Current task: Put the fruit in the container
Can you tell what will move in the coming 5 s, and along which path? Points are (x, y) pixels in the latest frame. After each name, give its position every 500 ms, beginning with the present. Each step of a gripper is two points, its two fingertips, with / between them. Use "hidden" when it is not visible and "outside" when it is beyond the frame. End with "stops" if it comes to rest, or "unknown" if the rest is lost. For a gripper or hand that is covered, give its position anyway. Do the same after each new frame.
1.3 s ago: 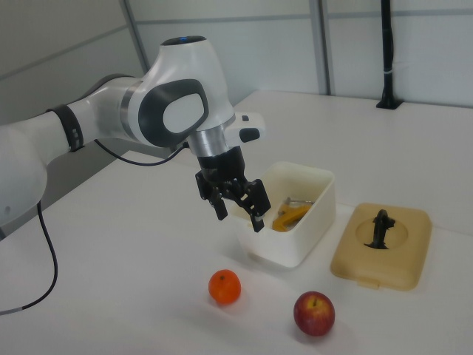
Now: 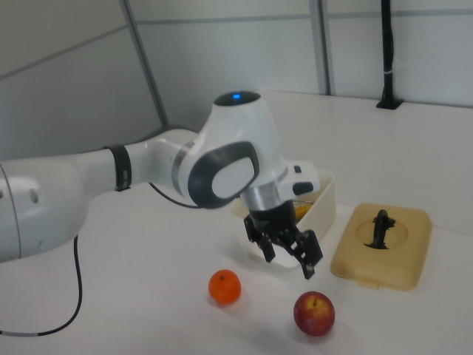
red apple: (314, 314) (313, 313) (311, 313) (302, 274) (292, 234) (283, 195) (285, 233) stops
orange: (225, 287) (225, 287) (225, 287) (225, 287) (225, 287) (225, 287) (225, 287) (225, 287) (225, 287) (225, 287) (227, 264)
gripper: (309, 274)/(273, 259) (317, 303)/(282, 288) (326, 318)/(292, 303) (328, 310)/(299, 297) (317, 240)/(290, 223) (290, 206)/(270, 188) (284, 212)/(265, 193) (256, 216)/(232, 202) (236, 252)/(213, 239) (234, 275)/(209, 264) (237, 290)/(213, 281)

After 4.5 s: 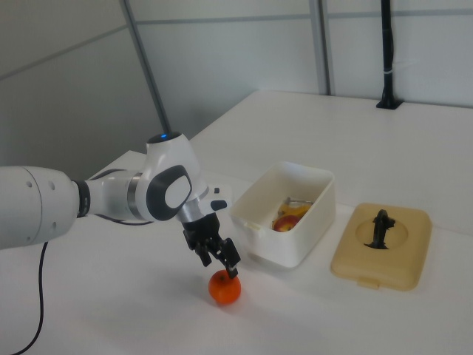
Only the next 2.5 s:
orange: (225, 287) (227, 264) (229, 241) (234, 229) (244, 229) (253, 229)
gripper: (234, 275)/(209, 264) (237, 290)/(213, 281) (238, 275)/(218, 267) (242, 213)/(223, 201) (264, 212)/(247, 198) (267, 208)/(245, 191)

